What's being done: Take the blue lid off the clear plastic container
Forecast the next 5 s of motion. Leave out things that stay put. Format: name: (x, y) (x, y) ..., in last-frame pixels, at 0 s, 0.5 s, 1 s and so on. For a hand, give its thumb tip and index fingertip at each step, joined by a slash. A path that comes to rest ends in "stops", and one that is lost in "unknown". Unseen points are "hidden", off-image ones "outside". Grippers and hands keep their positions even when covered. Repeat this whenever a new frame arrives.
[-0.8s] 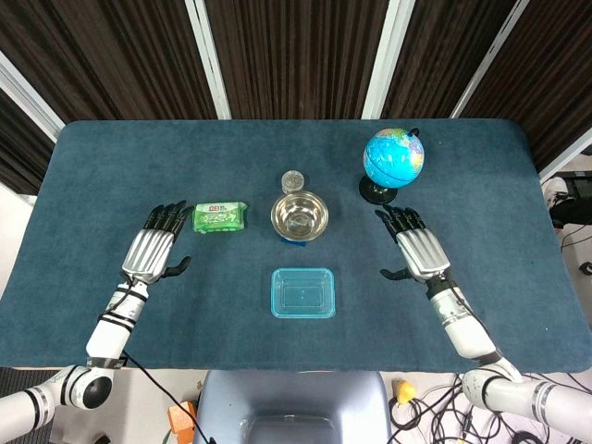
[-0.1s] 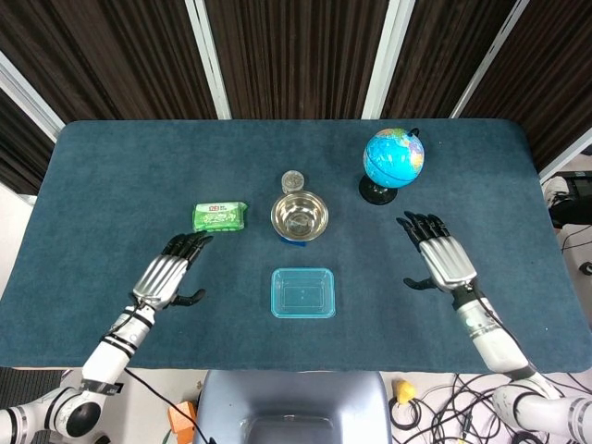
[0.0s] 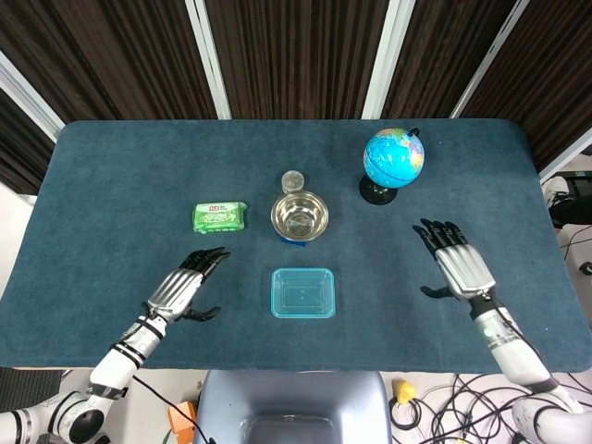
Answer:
blue plastic lid: (302, 292) (302, 292) (302, 292) (302, 292) (304, 295) (302, 297) (297, 298) (295, 298) stops
clear plastic container: (302, 293) (302, 293) (302, 293) (302, 293) (304, 295) (302, 297) (297, 299) (295, 299) stops
left robot hand: (221, 308)/(230, 253) (263, 326)/(278, 272) (281, 321)/(293, 267) (291, 319)/(302, 265) (295, 322)/(307, 275) (294, 324)/(306, 283) (289, 325)/(301, 284) (286, 325)/(298, 285) stops
right robot hand: (420, 288)/(413, 226) (480, 322)/(480, 256) (484, 323)/(484, 258) (486, 324)/(485, 259) (464, 318)/(460, 255) (402, 309)/(394, 263) (347, 317)/(340, 289) (329, 321)/(325, 302) (323, 323)/(319, 307) (318, 324)/(314, 308) (314, 323)/(310, 308)

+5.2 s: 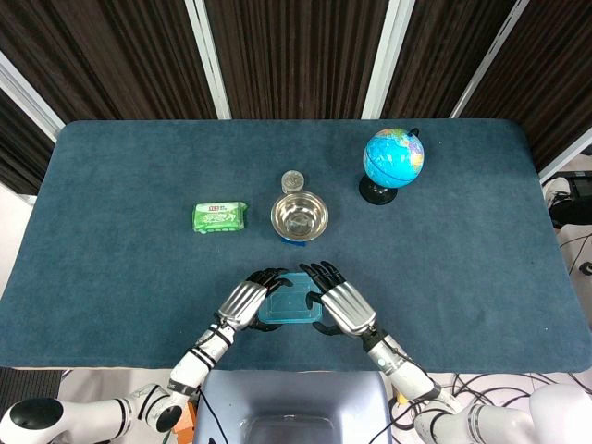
blue plastic lid: (290, 298) (289, 298) (288, 298) (288, 299) (287, 302) (281, 302) (277, 302) (274, 306) (274, 306) (277, 301) (314, 282)
clear plastic container: (290, 299) (289, 299) (288, 299) (288, 300) (287, 302) (281, 303) (277, 303) (274, 307) (274, 307) (275, 306) (265, 308)
left robot hand: (281, 325)/(293, 285) (280, 325)/(291, 285) (280, 325)/(290, 286) (278, 327)/(290, 287) (277, 329)/(289, 290) (271, 331)/(282, 290) (266, 330)/(278, 291) (264, 334)/(277, 294) (262, 332)/(275, 291) (253, 319)/(262, 267) (218, 297)/(219, 246)
right robot hand: (313, 323)/(309, 308) (311, 323)/(308, 307) (311, 320)/(309, 304) (312, 321)/(310, 303) (311, 320)/(310, 304) (304, 320)/(303, 302) (301, 318)/(301, 302) (303, 321)/(298, 306) (303, 325)/(298, 315) (303, 330)/(295, 317) (339, 316)/(331, 301)

